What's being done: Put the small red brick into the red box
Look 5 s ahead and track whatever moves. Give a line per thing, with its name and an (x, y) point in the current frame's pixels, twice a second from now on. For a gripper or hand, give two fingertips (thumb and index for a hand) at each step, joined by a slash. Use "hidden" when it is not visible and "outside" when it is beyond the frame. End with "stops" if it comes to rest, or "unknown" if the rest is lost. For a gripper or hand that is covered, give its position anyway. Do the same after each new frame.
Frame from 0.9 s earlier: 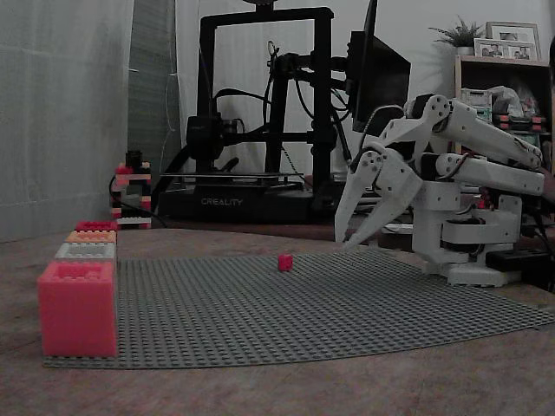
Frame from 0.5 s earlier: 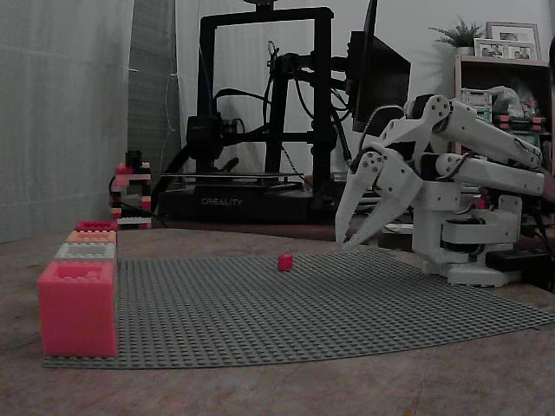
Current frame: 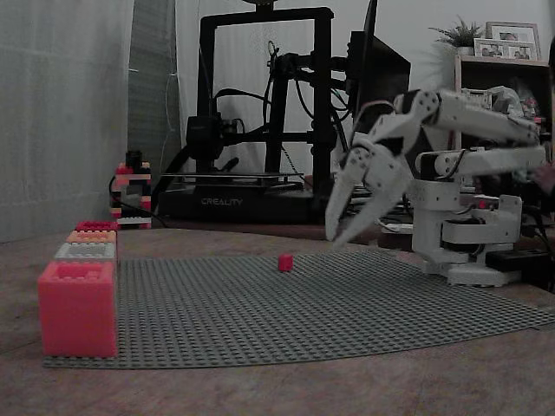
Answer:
small red brick: (285, 263) (285, 263) (285, 263) (285, 263) (284, 263) (270, 254) (204, 214) (133, 197) (103, 213) hidden hidden
human hand on the left: outside (477, 166)/(481, 159) (474, 171)/(473, 167) (471, 176)/(467, 173) (470, 178)/(465, 175) (466, 178)/(461, 175) (454, 166)/(450, 163) outside outside outside (468, 159)/(465, 154)
human hand on the right: (538, 171)/(532, 176) (521, 144)/(518, 151) (517, 140)/(512, 146) (513, 137)/(508, 143) (511, 136)/(506, 142) (508, 135)/(503, 141) (502, 133)/(496, 138) (493, 131)/(486, 138) (488, 133)/(480, 142) (490, 131)/(482, 141) (518, 132)/(511, 140)
gripper: (334, 245)/(334, 245) (303, 211)/(301, 210) (308, 242)/(294, 237) (296, 252)/(282, 247) (288, 260)/(273, 255) (288, 268)/(279, 265) (237, 234)/(232, 232) (128, 200)/(125, 196) (97, 222)/(94, 217) (96, 228)/(87, 215) (155, 179)/(155, 179)

